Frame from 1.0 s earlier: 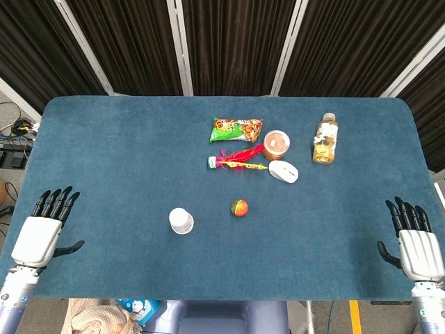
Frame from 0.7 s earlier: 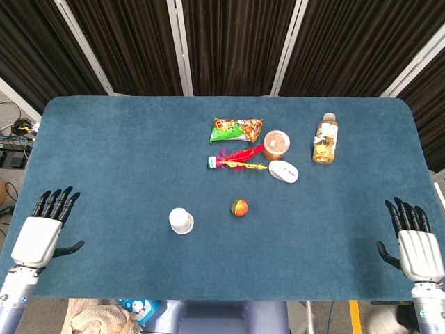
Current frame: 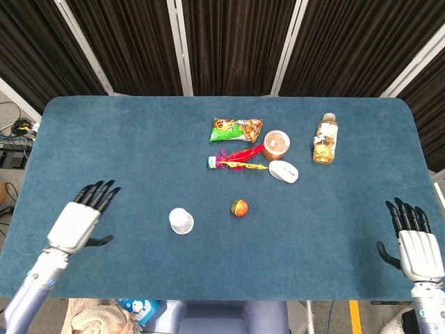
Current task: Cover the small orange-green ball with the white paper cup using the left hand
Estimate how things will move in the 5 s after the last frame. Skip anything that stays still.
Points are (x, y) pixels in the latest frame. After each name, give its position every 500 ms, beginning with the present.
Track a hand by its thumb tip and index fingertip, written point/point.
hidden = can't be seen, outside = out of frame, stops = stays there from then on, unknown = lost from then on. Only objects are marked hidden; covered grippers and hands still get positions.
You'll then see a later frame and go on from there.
white paper cup: (181, 221) (181, 221) (181, 221) (182, 222) (190, 215) (215, 204) (238, 204) stops
left robot hand: (112, 237)/(119, 189) (162, 232)/(175, 191) (183, 234)/(195, 200) (185, 230)/(191, 204) (192, 223)/(198, 197) (215, 213)/(222, 186) (240, 213)/(248, 186) (243, 216)/(254, 188) (227, 221)/(241, 186) (163, 222)/(171, 180) (95, 235)/(94, 186)

